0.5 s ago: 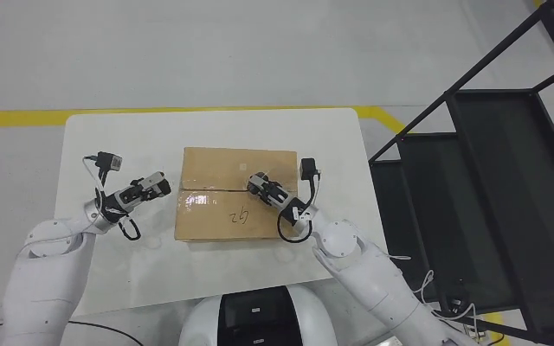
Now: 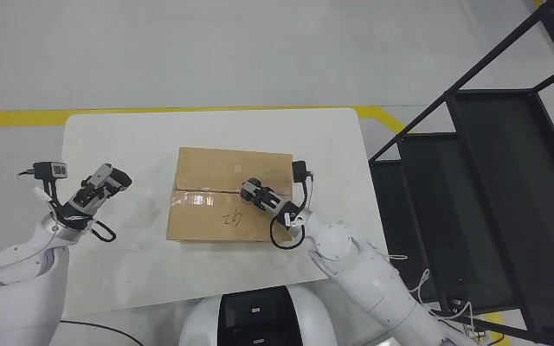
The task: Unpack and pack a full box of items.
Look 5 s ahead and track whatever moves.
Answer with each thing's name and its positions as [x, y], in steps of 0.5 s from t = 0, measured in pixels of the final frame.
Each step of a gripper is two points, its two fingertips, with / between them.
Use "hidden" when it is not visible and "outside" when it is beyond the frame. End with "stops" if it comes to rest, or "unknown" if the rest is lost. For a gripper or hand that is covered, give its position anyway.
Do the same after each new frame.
robot's left gripper: [127, 171]/[107, 167] [115, 172]/[96, 168] [115, 172]/[96, 168] [115, 172]/[96, 168] [85, 175]/[62, 170] [83, 177]/[58, 171] [83, 176]/[59, 171] [85, 177]/[63, 171] [88, 179]/[65, 173] [97, 180]/[75, 175] [97, 179]/[76, 174]
robot's right gripper: [242, 183]/[242, 183] [230, 183]/[234, 186] [223, 180]/[233, 192] [251, 167]/[255, 184] [217, 179]/[227, 194] [207, 179]/[217, 190] [207, 178]/[217, 190] [166, 183]/[187, 192] [143, 182]/[167, 191] [156, 170]/[169, 179] [172, 176]/[189, 191]

